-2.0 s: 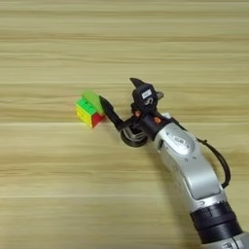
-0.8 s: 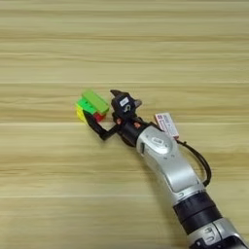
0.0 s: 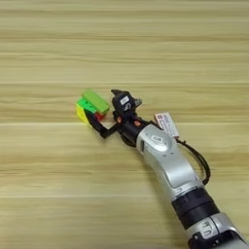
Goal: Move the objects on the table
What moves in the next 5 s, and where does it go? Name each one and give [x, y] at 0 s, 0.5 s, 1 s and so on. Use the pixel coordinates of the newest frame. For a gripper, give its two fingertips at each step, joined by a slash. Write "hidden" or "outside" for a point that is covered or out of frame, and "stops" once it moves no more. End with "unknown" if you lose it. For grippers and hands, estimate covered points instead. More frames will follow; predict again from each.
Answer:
green rectangular block: [95, 102] [95, 102] [98, 100] [98, 98] [97, 96] [110, 87] [152, 83] [182, 100] [192, 110] stops
Rubik's cube: [90, 111] [90, 111] [94, 108] [95, 105] stops
black robot gripper: [84, 109]/[111, 90] [84, 109]/[111, 90] [87, 106]/[106, 94] [91, 104]/[103, 95] [93, 101]/[103, 94] [106, 92]/[116, 85] [147, 87]/[157, 82] [176, 103]/[188, 99] [185, 112]/[198, 109] [181, 110]/[198, 107] [169, 101]/[196, 96]

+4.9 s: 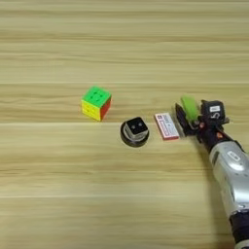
Rubik's cube: [96, 103] [96, 103] [96, 103] [96, 103] [96, 103] [96, 103] [96, 103] [99, 98] [125, 75] [190, 80] [225, 95]
black robot gripper: [176, 103]/[202, 100] [142, 93]/[175, 81] [103, 98]/[129, 78] [89, 113]/[112, 89] [86, 111]/[108, 88] [84, 109]/[106, 87] [86, 108]/[104, 89] [92, 102]/[108, 86] [116, 77]/[135, 64] [181, 79]/[205, 73] [215, 91]/[242, 89]

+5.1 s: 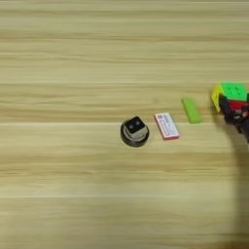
small black and silver cube camera: [135, 128] [135, 128] [135, 128] [135, 128] [135, 128] [135, 128] [135, 128] [135, 128] [135, 128] [135, 128] [128, 110]
black robot gripper: [220, 94]/[247, 93] [216, 97]/[244, 95] [210, 90]/[245, 90] [186, 82]/[223, 75] [142, 103]/[175, 87] [123, 119]/[153, 100] [117, 126]/[144, 107] [118, 127]/[142, 111] [121, 126]/[139, 113] [123, 125]/[137, 115] [115, 107]/[130, 97]

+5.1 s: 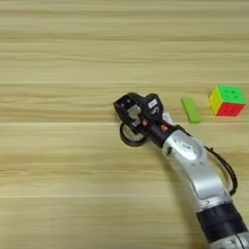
small black and silver cube camera: [126, 105] [109, 104] [105, 105] stops
black tape roll: [134, 133] [132, 130] [130, 128] [130, 129] [131, 130] [131, 130] [131, 130] [131, 130] [131, 130] [130, 129] [129, 125]
black robot gripper: [114, 103]/[128, 93] [97, 102]/[110, 92] [91, 102]/[106, 91] [87, 103]/[110, 88] [93, 113]/[120, 97] [102, 124]/[132, 109] [105, 132]/[135, 117] [105, 141]/[135, 122] [102, 158]/[131, 137] [101, 164]/[129, 142] [103, 155]/[130, 137]

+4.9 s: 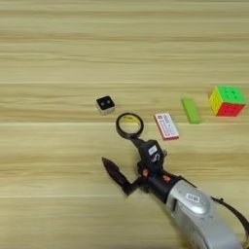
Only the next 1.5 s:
black tape roll: [130, 126] [127, 116] [125, 105] [125, 100]
black robot gripper: [102, 157]/[130, 139] [101, 145]/[128, 128] [99, 131]/[126, 116] [99, 125]/[125, 111]

